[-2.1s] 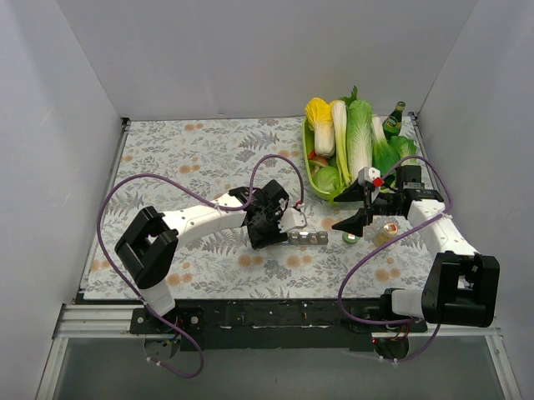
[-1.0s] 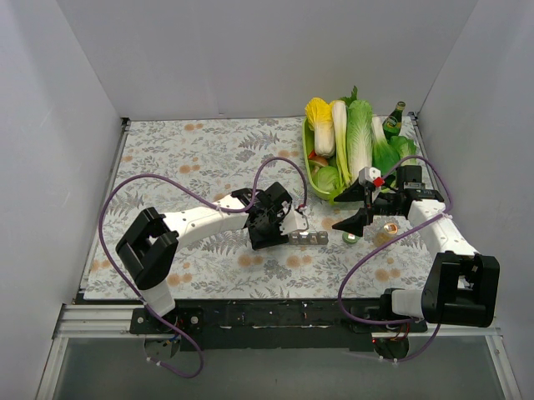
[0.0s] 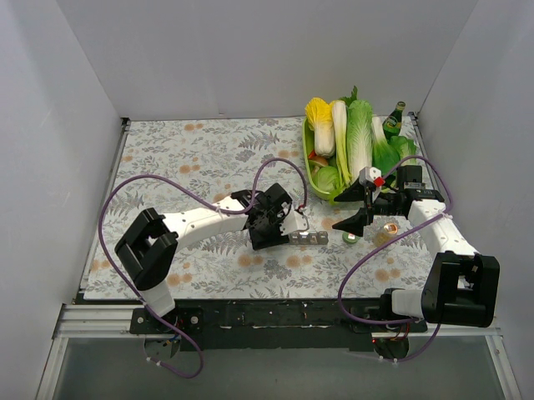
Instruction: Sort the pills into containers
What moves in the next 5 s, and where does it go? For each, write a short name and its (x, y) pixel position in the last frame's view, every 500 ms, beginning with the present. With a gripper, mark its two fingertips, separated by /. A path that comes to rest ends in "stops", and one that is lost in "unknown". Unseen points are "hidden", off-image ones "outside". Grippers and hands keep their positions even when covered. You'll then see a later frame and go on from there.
green pill bottle: hidden hidden hidden (273, 224) (276, 217) (277, 214) (277, 217) (280, 221) (282, 224) (281, 226) (274, 232)
robot's left gripper: (260, 232)/(263, 247) (258, 232)/(262, 247) (255, 231)/(260, 245) (259, 224)/(265, 239) (274, 211)/(280, 227) (277, 209)/(282, 226) (277, 213)/(283, 231) (277, 213)/(286, 241) (281, 216)/(288, 240) (282, 224)/(286, 239) (275, 234)/(279, 249)
robot's right gripper: (332, 224)/(334, 199) (332, 224)/(335, 199) (332, 224)/(335, 199) (332, 233)/(332, 205) (309, 223)/(298, 191) (286, 228)/(275, 202) (281, 225)/(274, 208) (284, 229)/(279, 212) (284, 233)/(279, 216) (285, 237)/(279, 212) (315, 225)/(315, 196)

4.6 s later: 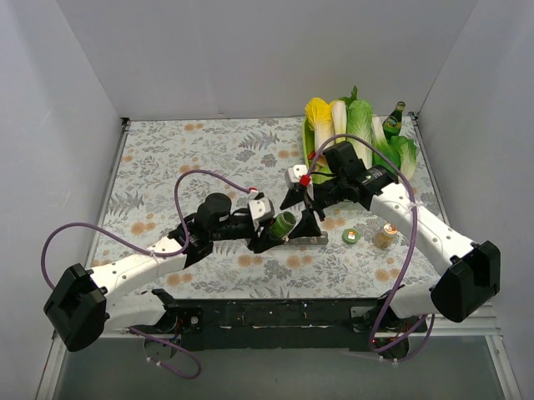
green pill bottle: (281, 227) (273, 234) (267, 238) (264, 240) (265, 240) (270, 241) (278, 242) (282, 240) (284, 240) (284, 243) (283, 248)
green bottle cap: (350, 237) (350, 237) (350, 237) (350, 237) (346, 235) (324, 231) (295, 230) (291, 232) (291, 231) (290, 234) (290, 239)
robot's left gripper: (281, 226)/(285, 241) (274, 234)/(278, 249) (267, 237)/(272, 252) (265, 240)/(270, 255) (266, 240)/(271, 255) (274, 241)/(277, 256) (279, 244)/(282, 259) (282, 245)/(285, 260) (283, 247)/(285, 261) (283, 248)/(285, 262) (283, 253)/(285, 266)
robot's right gripper: (288, 236)/(281, 208) (324, 234)/(326, 206) (347, 244)/(355, 221) (347, 243)/(356, 224) (347, 244)/(352, 232) (316, 231)/(312, 215) (299, 239)/(290, 223) (295, 243)/(286, 227) (294, 242)/(286, 226) (294, 245)/(286, 230) (294, 251)/(286, 235)

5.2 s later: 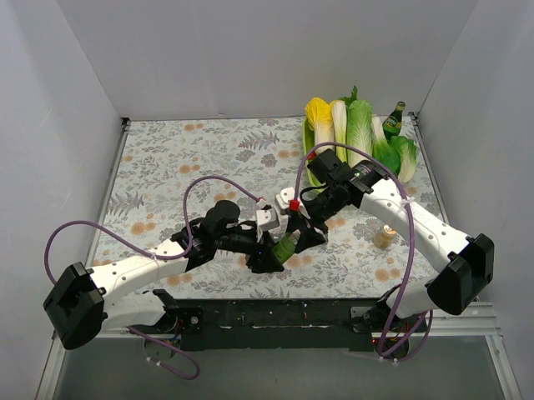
green pill bottle: (283, 249) (279, 247) (278, 231) (277, 228) (278, 240) (279, 243) (278, 243) (277, 241) (277, 237) (275, 240) (274, 247)
green bottle cap: (290, 241) (284, 239) (283, 222) (283, 221) (284, 231) (286, 236) (284, 235) (282, 234) (282, 229) (282, 232) (282, 240)
robot's left gripper: (282, 254)/(284, 267) (272, 250)/(278, 263) (271, 235)/(279, 248) (275, 232)/(281, 246) (278, 244)/(281, 259) (279, 248)/(281, 262) (278, 248)/(281, 263) (270, 241)/(277, 255) (272, 232)/(280, 246) (272, 243)/(278, 258) (273, 250)/(277, 266)
robot's right gripper: (293, 251)/(285, 236) (283, 249)/(283, 238) (277, 237)/(282, 231) (288, 233)/(285, 213) (307, 247)/(287, 217) (294, 257)/(273, 232) (286, 250)/(274, 233) (279, 246)/(278, 231) (275, 245)/(276, 229) (292, 242)/(280, 214) (305, 252)/(288, 220)

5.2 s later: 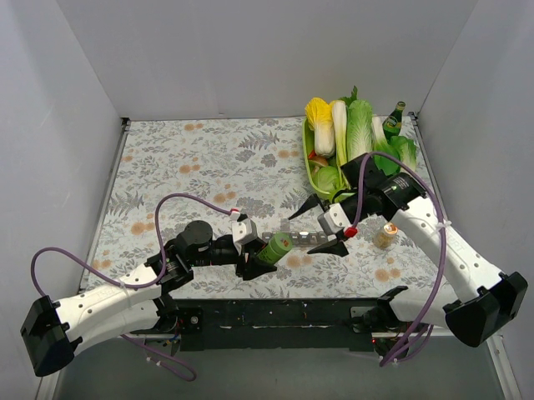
green pill bottle: (275, 249) (277, 251) (278, 251) (275, 246) (270, 242) (273, 258) (275, 259) (272, 253) (267, 241) (267, 248) (269, 249)
green bottle cap: (283, 242) (285, 244) (286, 243) (282, 238) (275, 235) (280, 250) (282, 251) (278, 245) (272, 234) (273, 240) (275, 242)
robot's left gripper: (274, 251)/(277, 267) (277, 253)/(280, 269) (277, 254)/(280, 270) (270, 242)/(277, 256) (267, 239)/(275, 253) (274, 262)/(276, 278) (276, 264)/(278, 279) (269, 251)/(275, 266) (263, 238)/(271, 251) (271, 262)/(274, 278) (275, 265)/(277, 281)
robot's right gripper: (306, 252)/(289, 220) (296, 253)/(275, 226) (290, 254)/(278, 239) (282, 247)/(279, 232) (280, 246)/(276, 226) (296, 251)/(277, 221) (289, 269)/(271, 250) (276, 257)/(269, 240) (270, 250)/(271, 235) (293, 257)/(273, 228) (286, 268)/(272, 253)

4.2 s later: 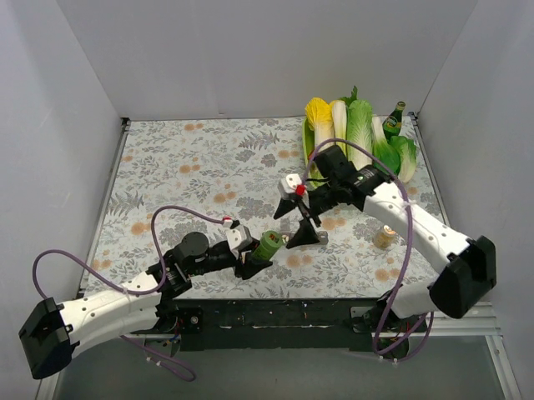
green pill bottle: (266, 247) (268, 248) (270, 250) (270, 248) (269, 247) (271, 261) (273, 259) (276, 256) (309, 246) (356, 235) (368, 235)
green bottle cap: (272, 239) (274, 241) (276, 243) (277, 241) (277, 241) (279, 254) (282, 252) (286, 248) hidden hidden (375, 227)
robot's left gripper: (267, 247)/(273, 262) (275, 264)/(276, 280) (274, 262)/(276, 278) (266, 249)/(273, 263) (267, 247)/(273, 262) (272, 261)/(274, 276) (271, 262)/(274, 277) (269, 253)/(275, 270) (258, 234)/(274, 260) (245, 234)/(268, 250) (236, 231)/(260, 238)
robot's right gripper: (285, 247)/(273, 219) (291, 272)/(268, 248) (284, 267)/(272, 250) (276, 253)/(278, 245) (284, 252)/(275, 225) (288, 267)/(268, 242) (282, 265)/(271, 248) (278, 257)/(275, 242) (305, 251)/(306, 235) (359, 235)/(365, 220) (363, 234)/(372, 212)

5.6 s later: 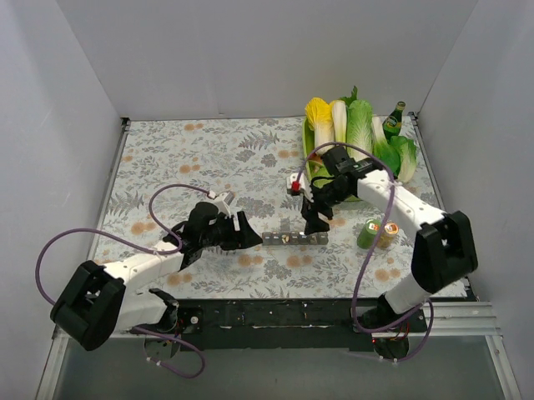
robot's left gripper: (247, 241)/(262, 240) (256, 233)/(267, 233) (257, 209)/(269, 206) (265, 210)/(273, 206) (269, 213)/(275, 211) (275, 220)/(278, 218) (280, 222)/(282, 221) (280, 226)/(283, 225) (281, 229)/(284, 229) (280, 225)/(283, 224) (279, 235)/(281, 234)
robot's right gripper: (304, 233)/(302, 214) (284, 215)/(286, 204) (308, 245)/(304, 226) (308, 247)/(304, 228) (308, 247)/(305, 228) (307, 245)/(305, 232) (305, 244)/(303, 232) (302, 243)/(301, 230) stops

